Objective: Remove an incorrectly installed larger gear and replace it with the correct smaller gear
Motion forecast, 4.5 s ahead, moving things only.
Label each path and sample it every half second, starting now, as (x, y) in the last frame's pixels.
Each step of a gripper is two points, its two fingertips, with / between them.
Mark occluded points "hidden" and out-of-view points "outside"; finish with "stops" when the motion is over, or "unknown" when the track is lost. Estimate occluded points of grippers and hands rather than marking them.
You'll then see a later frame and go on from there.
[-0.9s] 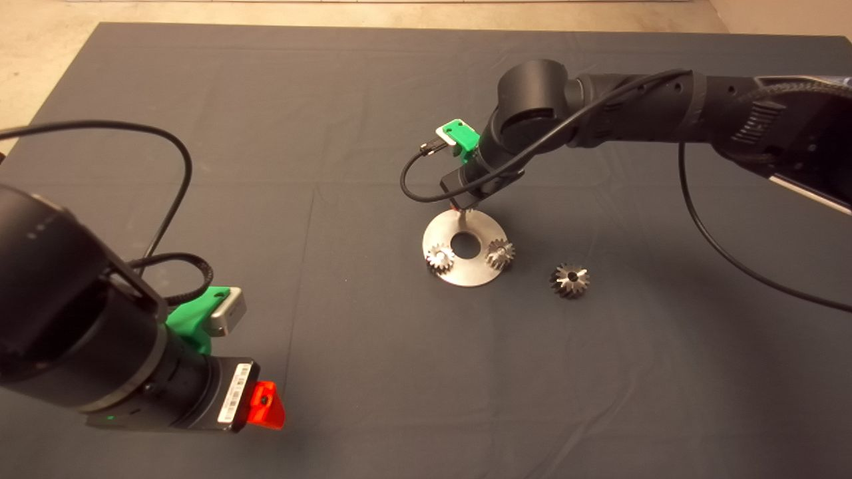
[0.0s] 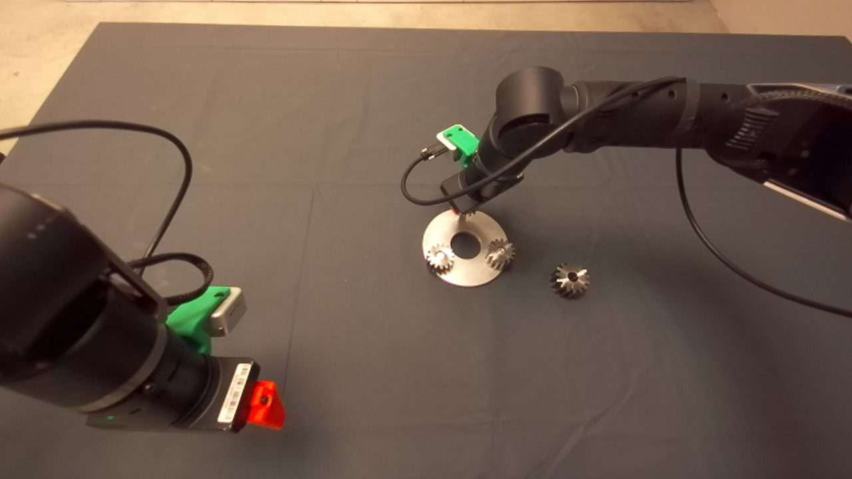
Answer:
robot's right gripper: (456, 209)/(474, 199) (456, 211)/(473, 201) (455, 211)/(472, 201) (454, 214)/(471, 205) (455, 213)/(472, 204) (455, 214)/(474, 204) (455, 215)/(477, 202) (516, 216)/(543, 198) (609, 298)/(644, 275) (692, 386)/(742, 360)

